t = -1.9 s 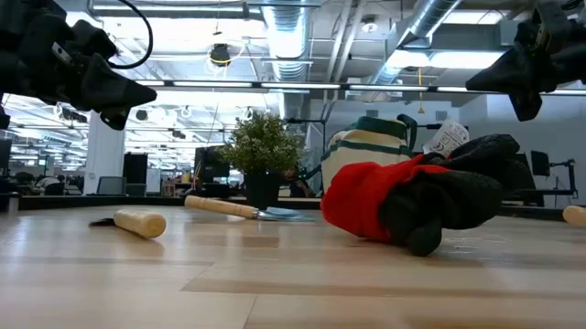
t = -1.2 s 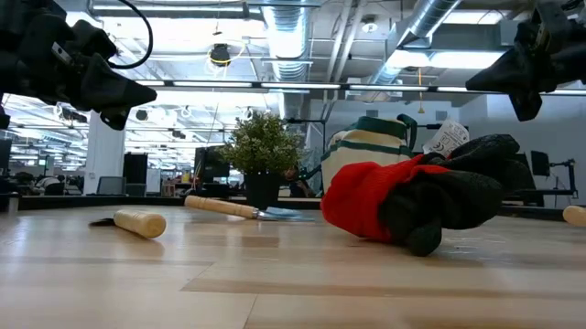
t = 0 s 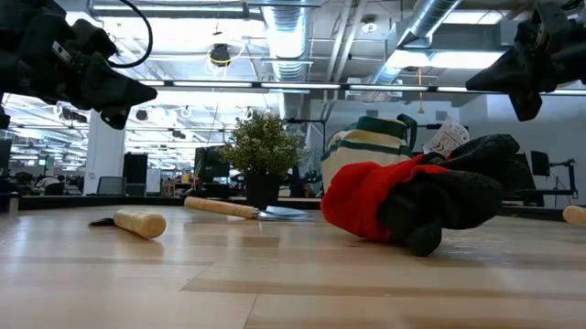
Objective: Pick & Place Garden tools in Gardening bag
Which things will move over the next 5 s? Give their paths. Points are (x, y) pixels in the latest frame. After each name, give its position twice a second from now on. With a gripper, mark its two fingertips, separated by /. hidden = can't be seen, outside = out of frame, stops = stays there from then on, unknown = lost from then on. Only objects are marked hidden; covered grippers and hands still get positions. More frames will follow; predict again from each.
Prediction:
red and black gardening gloves: (421, 194) (421, 194) (421, 194) (421, 194) (421, 194) (421, 194) (421, 194) (421, 194) (421, 194) (404, 196) (387, 192)
robot's left gripper: (152, 82)/(151, 81) (154, 75)/(153, 74) (160, 76)/(160, 74) (163, 64)/(163, 63) (165, 61)/(165, 60) (165, 56)/(165, 55) (165, 54)/(165, 52) (165, 52)/(165, 50) (167, 60)/(166, 51) (171, 67)/(170, 54) (172, 61)/(170, 48)
robot's right gripper: (465, 87)/(465, 87) (464, 83)/(464, 83) (462, 57)/(462, 57) (462, 52)/(462, 52) (442, 33)/(442, 33) (447, 30)/(447, 30) (470, 96)/(470, 97) (464, 70)/(476, 102) (406, 105)/(429, 141) (377, 165)/(411, 184) (336, 170)/(374, 186)

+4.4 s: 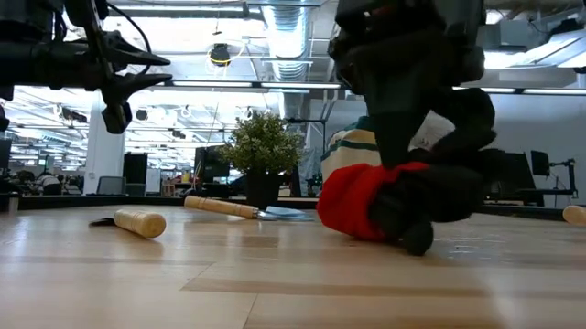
red and black gardening gloves: (409, 196) (384, 192) (400, 191) (416, 190) (404, 147) (392, 105) (379, 98) (369, 109) (368, 111) hidden hidden
robot's left gripper: (171, 66)/(170, 53) (172, 62)/(170, 49) (172, 62)/(171, 49) (173, 62)/(171, 49) (173, 61)/(171, 48) (174, 60)/(172, 47) (174, 60)/(172, 47) (174, 58)/(172, 45) stops
robot's right gripper: (391, 163)/(423, 187) (342, 165)/(380, 182) (342, 211)/(379, 217) (374, 213)/(381, 215) (310, 24)/(315, 30) (363, 66)/(368, 68) (355, 115)/(361, 115) (349, 122)/(357, 122) (344, 123)/(367, 123) (346, 126)/(371, 126) (338, 106)/(371, 108)

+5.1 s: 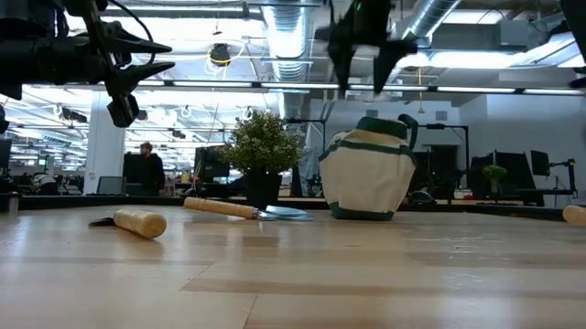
narrow trowel with wooden handle: (580, 216) (580, 216) (580, 216) (580, 216) (580, 216) (580, 216) (580, 216) (580, 216) (580, 216) (580, 216) (530, 216)
robot's right gripper: (345, 88)/(376, 91) (397, 46)/(431, 56) (581, 109)/outside (575, 173)/outside outside outside outside (564, 168)/outside (558, 210)/outside (547, 231)/outside (472, 215)/(530, 228)

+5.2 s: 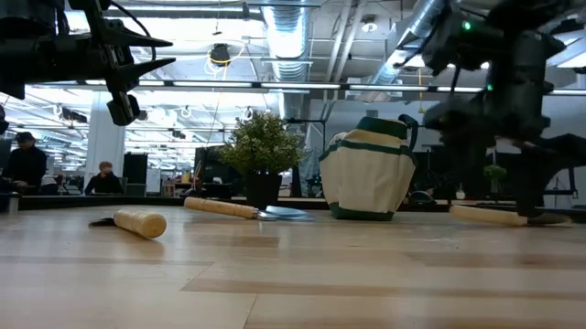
narrow trowel with wooden handle: (510, 217) (510, 217) (510, 217) (509, 217) (517, 217) (530, 218) (527, 218) (524, 219) stops
robot's left gripper: (176, 47)/(174, 34) (176, 47)/(174, 34) (176, 47)/(174, 33) (176, 46)/(174, 32) (176, 45)/(173, 31) (176, 45)/(174, 32) (176, 50)/(175, 36) (180, 69)/(179, 55) (180, 68)/(180, 54) (182, 52)/(181, 41) (202, 31)/(202, 31)
robot's right gripper: (468, 199)/(516, 215) (541, 167)/outside (522, 208)/outside (510, 218)/(577, 220) (483, 214)/(538, 222) (453, 211)/(500, 220) (460, 216)/(505, 221) (467, 216)/(502, 222) (476, 218)/(483, 219) (474, 213)/(474, 213) (438, 158)/(438, 158)

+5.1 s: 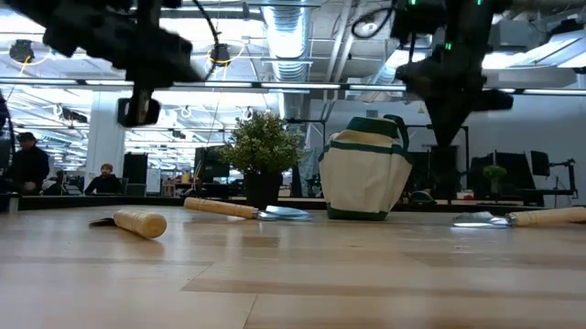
wide trowel with wooden handle: (248, 210) (248, 210) (248, 210) (248, 210) (248, 210) (251, 210) (250, 206) (256, 147) (287, 50) (283, 69) (302, 83)
robot's left gripper: (199, 56)/(199, 56) (249, 52)/(248, 38) (252, 135)/(252, 113) (264, 165)/(261, 149) (270, 178)/(264, 164) (269, 193)/(262, 181) (263, 194)/(263, 194) (265, 122)/(265, 122) (280, 15)/(280, 15) (278, 47)/(278, 47) (303, 70)/(303, 70)
robot's right gripper: (441, 146)/(441, 146) (446, 92)/(446, 92) (459, 79)/(459, 79) (457, 75)/(457, 75) (451, 75)/(451, 75) (447, 75)/(447, 75) (444, 76)/(444, 76) (426, 72)/(426, 72) (406, 64)/(406, 64) (397, 59)/(397, 59) (388, 54)/(388, 54)

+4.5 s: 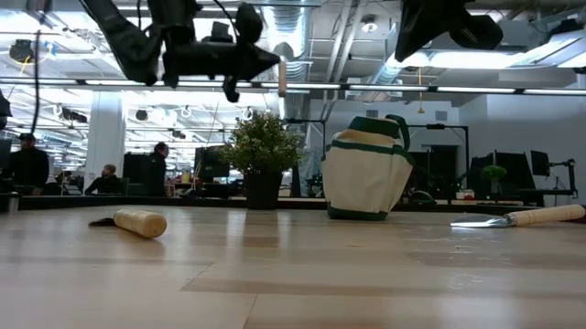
wide trowel with wooden handle: (283, 69) (302, 83) (305, 75) (288, 51) (285, 52) (285, 53) (284, 54) (307, 54) (364, 74) (419, 128) (396, 120)
robot's left gripper: (278, 47)/(278, 47) (303, 70)/(303, 70) (302, 35)/(302, 35) (283, 23)/(283, 23) (281, 26)/(281, 26) (281, 26)/(281, 26) (281, 25)/(281, 25) (282, 28)/(285, 23) (280, 44)/(289, 34) (279, 72)/(286, 66) (279, 123)/(279, 123)
robot's right gripper: (397, 59)/(397, 59) (388, 54)/(388, 54) (350, 25)/(353, 28) outside/(329, 0) (290, 6)/(292, 22) (281, 6)/(282, 18) (286, 20)/(286, 22) (293, 20)/(293, 20) (390, 37)/(390, 37) (422, 92)/(422, 92) (399, 80)/(399, 80)

